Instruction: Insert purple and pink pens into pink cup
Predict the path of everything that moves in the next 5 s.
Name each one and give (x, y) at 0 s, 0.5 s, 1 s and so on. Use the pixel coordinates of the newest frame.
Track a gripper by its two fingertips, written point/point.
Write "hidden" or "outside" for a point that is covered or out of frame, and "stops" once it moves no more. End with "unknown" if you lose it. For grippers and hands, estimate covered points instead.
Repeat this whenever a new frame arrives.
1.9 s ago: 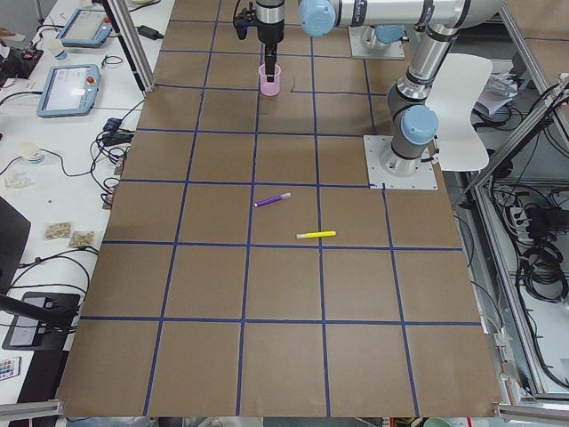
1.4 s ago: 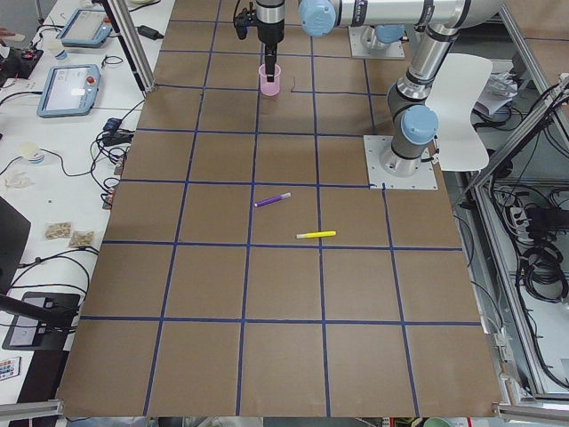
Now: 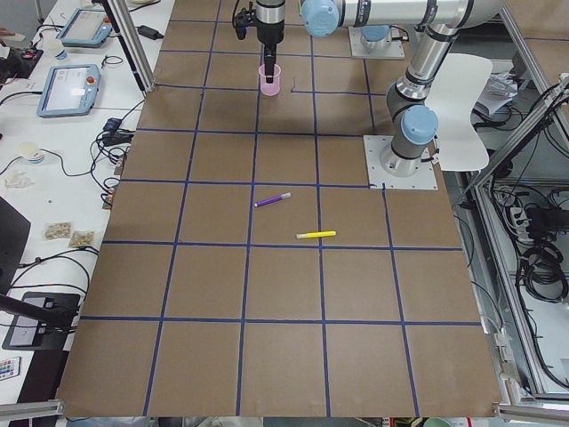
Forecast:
purple pen: (272, 200) (272, 200) (272, 200) (272, 200) (272, 200) (272, 200) (272, 200) (271, 200) (269, 198) (263, 192) (254, 182)
pink pen: hidden hidden (274, 10) (274, 10) (274, 10) (274, 10) (274, 10) (273, 8) (270, 4) (267, 2) (264, 1)
robot's left gripper: (270, 84)/(271, 66) (267, 104)/(264, 85) (263, 156)/(254, 135) (258, 190)/(249, 170) (258, 209)/(248, 190) (261, 213)/(251, 195) (264, 213)/(254, 197) (263, 211)/(257, 200) (261, 207)/(259, 204) (246, 199)/(244, 195) (233, 184)/(232, 180)
robot's right gripper: outside outside outside outside outside (275, 5)/(261, 7) (274, 8)/(263, 9) (270, 8)/(266, 8) (269, 6)/(266, 7) outside outside

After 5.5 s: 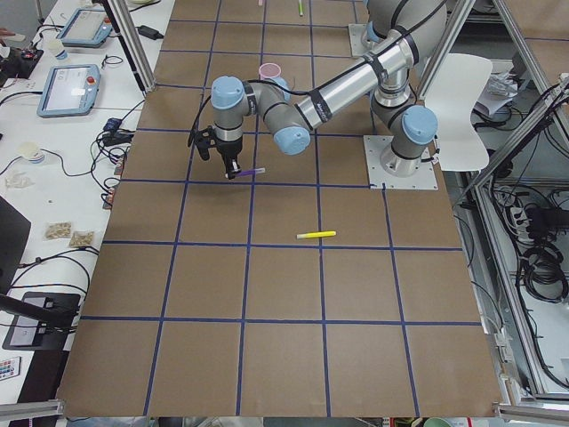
purple pen: (245, 173) (245, 171) (244, 169) (242, 165) (240, 157) (235, 130) (235, 104) (244, 83) (254, 64) (259, 66) (263, 67)
pink pen: (260, 0) (263, 23) (265, 45) (269, 55) (271, 64) hidden hidden hidden (270, 75) stops
robot's left gripper: (232, 179)/(230, 175) (231, 176)/(229, 172) (230, 175)/(229, 171) (230, 174)/(228, 171) (225, 162)/(224, 159) (219, 146)/(218, 142) (219, 102)/(218, 99) (229, 78)/(228, 75) (243, 65)/(241, 63) (252, 66)/(250, 63) (256, 66)/(255, 64)
robot's right gripper: outside (268, 15)/(264, 14) (272, 35)/(268, 34) (275, 48)/(272, 47) (275, 55)/(270, 53) (274, 45)/(259, 40) (265, 18)/(250, 10) outside outside outside outside

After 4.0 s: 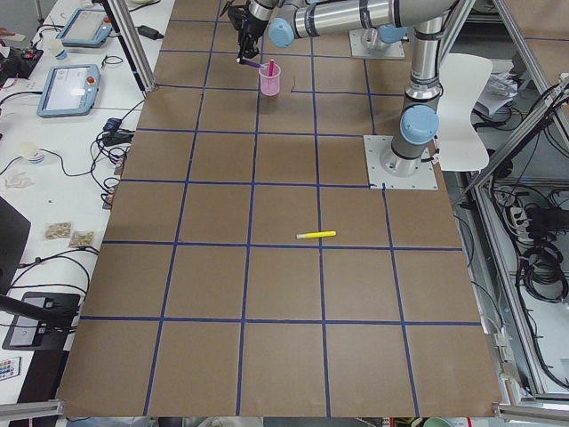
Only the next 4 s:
purple pen: (253, 64) (258, 66) (263, 67) (268, 68) (268, 72) (269, 76) stops
robot's left gripper: (242, 66)/(240, 63) (251, 65)/(250, 63) (256, 66)/(255, 64) (258, 70)/(257, 67) (260, 70)/(255, 62) (251, 71)/(246, 56) (245, 86)/(241, 68) (256, 83)/(254, 65) (266, 86)/(265, 68)

